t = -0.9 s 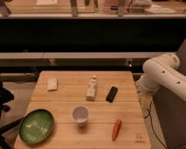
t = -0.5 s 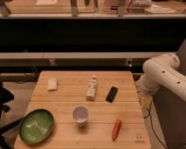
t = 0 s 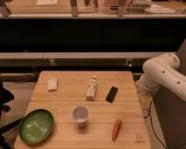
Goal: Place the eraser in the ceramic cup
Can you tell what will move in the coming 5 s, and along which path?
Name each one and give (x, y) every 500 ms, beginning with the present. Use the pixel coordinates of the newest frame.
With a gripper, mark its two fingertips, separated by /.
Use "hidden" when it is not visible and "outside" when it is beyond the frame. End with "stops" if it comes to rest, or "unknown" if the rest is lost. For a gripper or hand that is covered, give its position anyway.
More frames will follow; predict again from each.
robot's right gripper: (144, 107)/(138, 87) (144, 107)/(138, 86) (144, 107)/(138, 86) (139, 102)/(134, 83) (137, 100)/(131, 81) (134, 99)/(128, 80) (131, 97)/(124, 80) (129, 97)/(122, 80) (128, 96)/(119, 80) (127, 97)/(118, 82) (126, 97)/(116, 83)

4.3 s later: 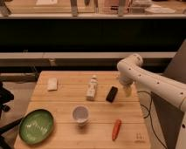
robot's right gripper: (127, 97)/(118, 82) (127, 97)/(117, 83) (126, 98)/(115, 85) (124, 99)/(114, 86) (124, 100)/(113, 87) (123, 100)/(112, 88) (123, 100)/(111, 88) (122, 100)/(110, 88) stops

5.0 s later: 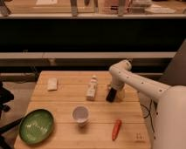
black eraser: (112, 94) (110, 95) (108, 97) (106, 98) (104, 99) (102, 100) (100, 102) (98, 103) (97, 104) (95, 105) (93, 106)
robot's right gripper: (122, 99)/(109, 88) (122, 99)/(109, 88) (120, 98)/(110, 89) (118, 96)/(111, 91) (115, 93)/(114, 92) (113, 91)/(112, 90) (108, 91)/(107, 90) (104, 92)/(102, 92) (100, 96)/(99, 95) (95, 98)/(94, 98) (94, 100)/(93, 100)

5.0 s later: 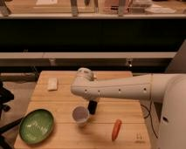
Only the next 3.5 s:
black eraser: (93, 106) (92, 107) (90, 108) (89, 109) (88, 110) (87, 111) (86, 112) (85, 113)
white ceramic cup: (81, 116) (80, 117) (78, 118) (77, 118) (76, 119) (75, 120) (74, 121) (72, 122)
robot's right gripper: (94, 100)/(93, 100) (94, 101)/(92, 100) (92, 101)/(91, 101) (91, 102)/(89, 102) (88, 103)/(87, 103) (87, 104)/(85, 104) (85, 105)/(84, 105) (84, 105)/(82, 106)

